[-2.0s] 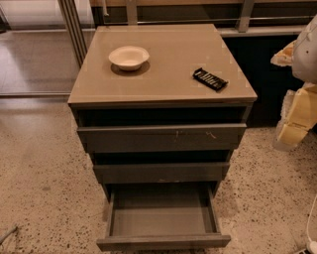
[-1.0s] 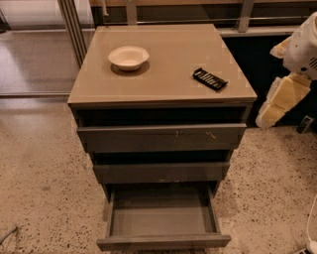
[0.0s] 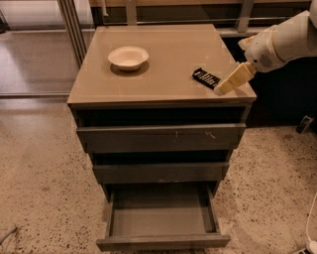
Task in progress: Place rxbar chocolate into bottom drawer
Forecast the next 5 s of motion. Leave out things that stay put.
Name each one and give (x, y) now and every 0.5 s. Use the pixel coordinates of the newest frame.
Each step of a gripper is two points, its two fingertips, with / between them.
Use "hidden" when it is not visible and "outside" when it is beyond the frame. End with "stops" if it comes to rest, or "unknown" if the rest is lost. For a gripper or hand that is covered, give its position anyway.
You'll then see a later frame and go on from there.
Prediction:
robot gripper: (218, 92)/(220, 84) (219, 94)/(221, 85) (217, 94)/(220, 85) (213, 91)/(217, 83) (208, 86)/(213, 79) (202, 80)/(209, 75) (201, 81)/(208, 74) (199, 84)/(207, 77) (198, 87)/(205, 78) (199, 83)/(206, 76) (205, 74)/(210, 70)

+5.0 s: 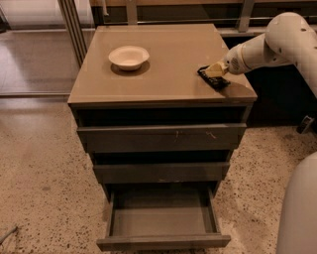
robot gripper: (205, 74)/(210, 70) (208, 70)/(210, 67) (208, 70)/(210, 67) (208, 73)/(210, 69) (203, 77)/(210, 70) (200, 81)/(210, 71) (200, 80)/(210, 70) (200, 80)/(210, 70) (200, 83)/(210, 71) stops

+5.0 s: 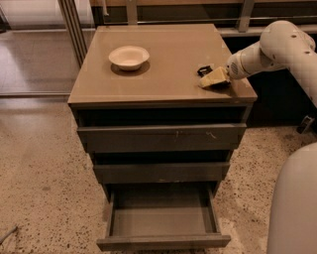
black rxbar chocolate bar: (214, 78) (214, 78) (213, 76) (215, 74) (215, 71) (218, 67) (219, 66) (218, 68) (218, 72) (234, 85) (237, 94)
robot gripper: (200, 85)/(211, 72) (202, 83)/(211, 72) (205, 79)/(211, 71) (207, 78)/(213, 69) (208, 75)/(213, 66) (211, 72)/(215, 61) (214, 72)/(218, 59) (214, 74)/(216, 60) (215, 80)/(212, 63) (231, 94)/(226, 74) (234, 102)/(229, 83)

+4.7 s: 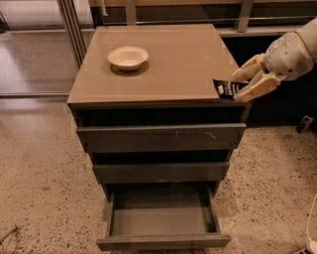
black rxbar chocolate bar: (239, 90) (236, 96) (234, 109) (227, 134) (213, 167) (205, 187) (199, 193) (188, 201) (185, 205) (187, 207) (188, 209)
robot gripper: (236, 99)/(231, 79) (233, 104)/(228, 85) (231, 117)/(226, 98) (224, 143)/(220, 122) (211, 175)/(206, 157) (204, 194)/(198, 177) (197, 200)/(193, 183) (186, 208)/(183, 192) (183, 212)/(180, 196) (185, 213)/(182, 198) (186, 215)/(184, 200)

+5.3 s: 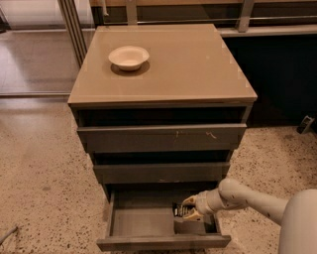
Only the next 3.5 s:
black rxbar chocolate bar: (186, 211) (183, 216) (184, 215) (181, 216) (178, 216) stops
robot gripper: (185, 218)/(183, 203) (181, 223)/(180, 209) (182, 222)/(181, 208) (179, 222)/(178, 208) (177, 222)/(175, 209) stops

